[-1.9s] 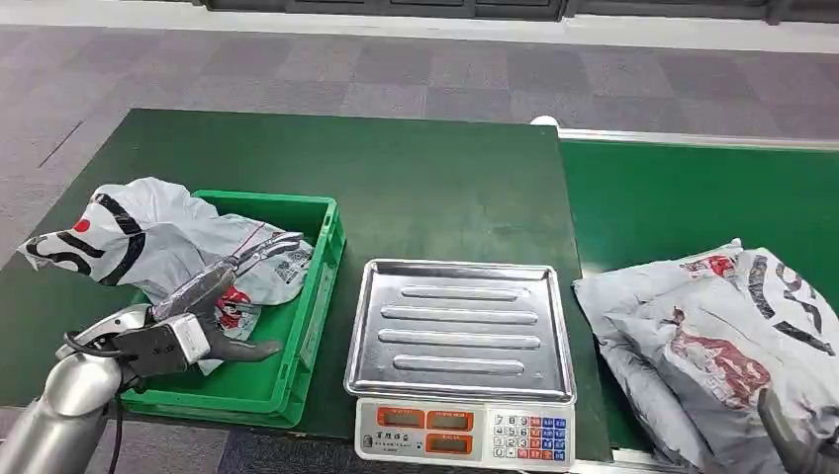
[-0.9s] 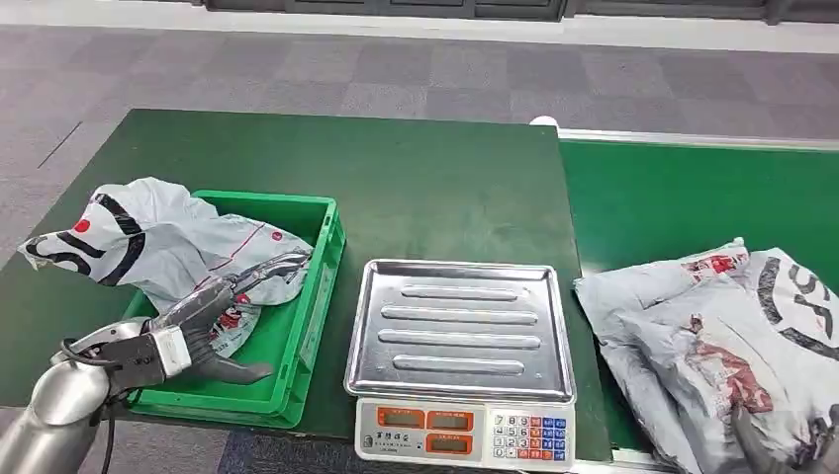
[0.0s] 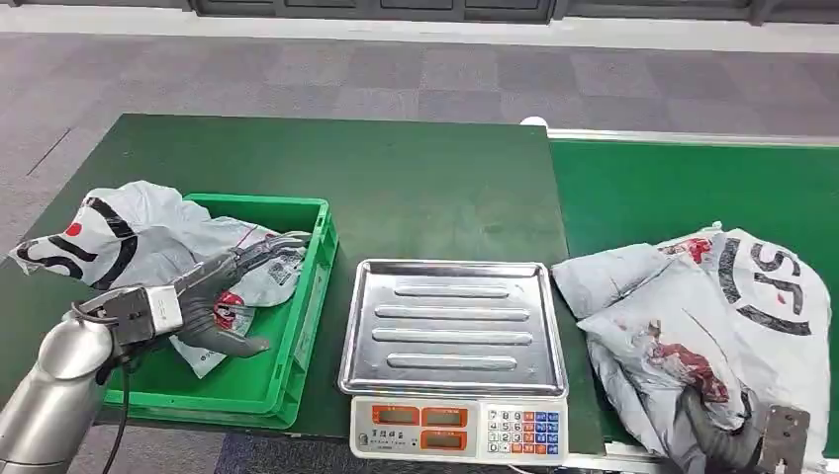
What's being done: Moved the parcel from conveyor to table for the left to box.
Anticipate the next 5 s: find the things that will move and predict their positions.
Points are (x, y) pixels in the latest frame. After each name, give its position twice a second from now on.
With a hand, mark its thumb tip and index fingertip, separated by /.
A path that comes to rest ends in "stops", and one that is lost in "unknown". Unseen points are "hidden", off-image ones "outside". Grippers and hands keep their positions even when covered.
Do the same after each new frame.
grey plastic parcel with red print: (673, 360) (666, 361) (646, 361) (636, 340) (634, 338) (642, 301) (674, 167) (672, 97) (633, 80) (537, 144) (500, 202)
left robot hand: (270, 346)/(309, 240) (271, 347)/(311, 241) (275, 348)/(316, 241) (277, 344)/(317, 240) (278, 345)/(320, 240) (284, 342)/(326, 236) (302, 335)/(345, 229) (307, 327)/(348, 223) (309, 322)/(350, 220) (309, 321)/(349, 223) (316, 319)/(355, 224)
right robot hand: (690, 389)/(738, 398) (686, 385)/(721, 390) (665, 386)/(699, 378) (661, 363)/(690, 356) (663, 360)/(691, 351) (678, 322)/(704, 311) (712, 181)/(734, 168) (712, 106)/(734, 93) (671, 84)/(692, 68) (569, 140)/(586, 122) (526, 196)/(542, 176)

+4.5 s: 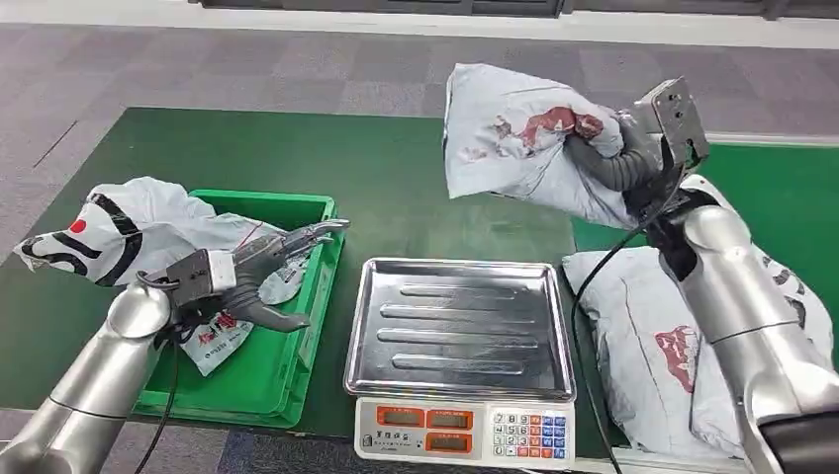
grey plastic parcel with red print: (537, 144) (500, 202) (471, 238) (456, 259) (456, 261) (455, 257) (454, 265) (455, 291) stops
left robot hand: (309, 321)/(349, 223) (316, 319)/(355, 224) (318, 313)/(356, 221) (325, 310)/(363, 219) (331, 309)/(368, 218) (338, 305)/(375, 213) (338, 304)/(375, 212) (337, 304)/(374, 212) (339, 302)/(375, 210) (326, 302)/(362, 211) (329, 302)/(362, 210)
right robot hand: (569, 140)/(586, 122) (526, 196)/(542, 176) (498, 224)/(516, 204) (479, 241)/(498, 221) (476, 244)/(495, 224) (473, 241)/(492, 221) (470, 248)/(486, 220) (467, 269)/(467, 212) (468, 273)/(465, 203) (511, 233)/(521, 155) (559, 214)/(587, 134)

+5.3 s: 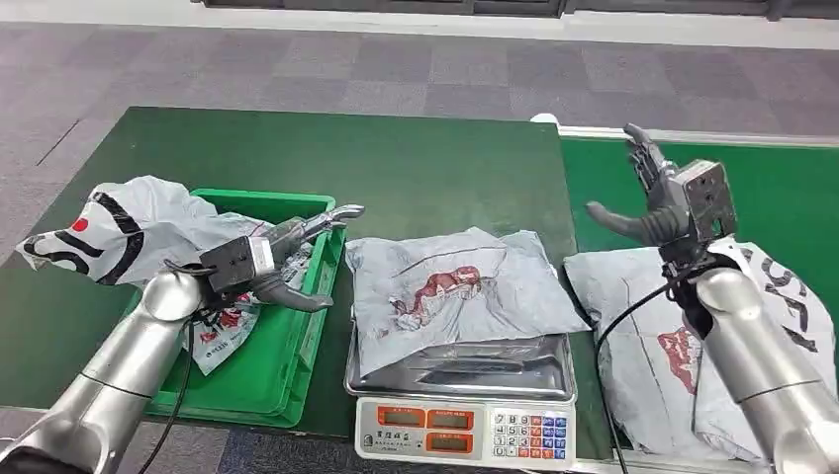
left robot hand: (333, 302)/(364, 210) (365, 288)/(408, 202) (396, 274)/(452, 194) (418, 271)/(478, 197) (432, 275)/(492, 206) (447, 280)/(507, 215) (449, 289)/(507, 228) (444, 307)/(496, 244) (446, 323)/(486, 262) (448, 318)/(476, 277) (449, 314)/(473, 284)
right robot hand: (587, 207)/(627, 127) (573, 241)/(621, 168) (559, 275)/(615, 209) (576, 289)/(644, 231) (613, 290)/(698, 242) (651, 291)/(752, 252) (672, 293)/(783, 261) (668, 295)/(778, 261) (661, 297)/(767, 260) stops

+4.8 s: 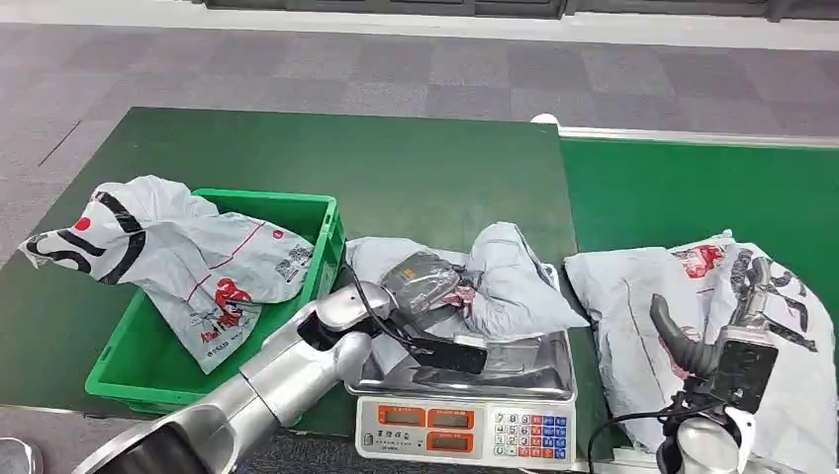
grey plastic parcel with red print: (460, 293) (458, 291) (449, 277) (435, 248) (420, 235) (393, 222) (367, 213) (335, 213) (301, 214) (264, 210) (214, 203)
left robot hand: (448, 316)/(472, 284) (449, 311)/(474, 282) (444, 294)/(467, 265) (431, 268)/(451, 239) (416, 258)/(435, 227) (391, 245)/(411, 214) (364, 237)/(383, 204) (332, 235)/(348, 204) (298, 235)/(314, 205) (262, 232)/(281, 199) (216, 227)/(232, 190)
right robot hand: (657, 295)/(762, 258) (656, 297)/(762, 260) (660, 302)/(767, 266) (665, 305)/(772, 271) (669, 302)/(777, 270) (669, 302)/(778, 271) (670, 305)/(778, 274) (671, 318)/(779, 288) (672, 333)/(782, 303) (676, 340)/(789, 310) (676, 342)/(789, 313)

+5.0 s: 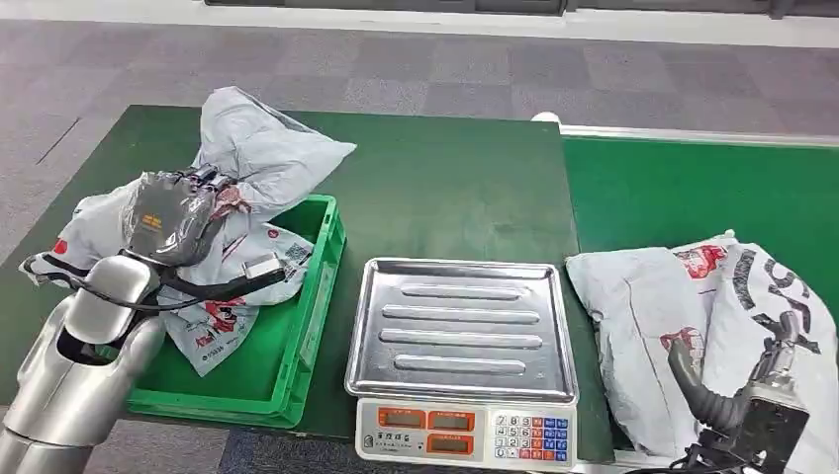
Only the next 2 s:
grey plastic parcel with red print: (214, 203) (166, 203) (149, 225) (162, 242) (168, 249)
left robot hand: (216, 227)/(232, 190) (170, 230)/(182, 191) (155, 254)/(161, 216) (166, 269)/(175, 232) (172, 274)/(180, 238)
right robot hand: (676, 342)/(789, 313) (683, 344)/(798, 321) (690, 348)/(805, 325) (697, 355)/(816, 331) (701, 359)/(822, 335)

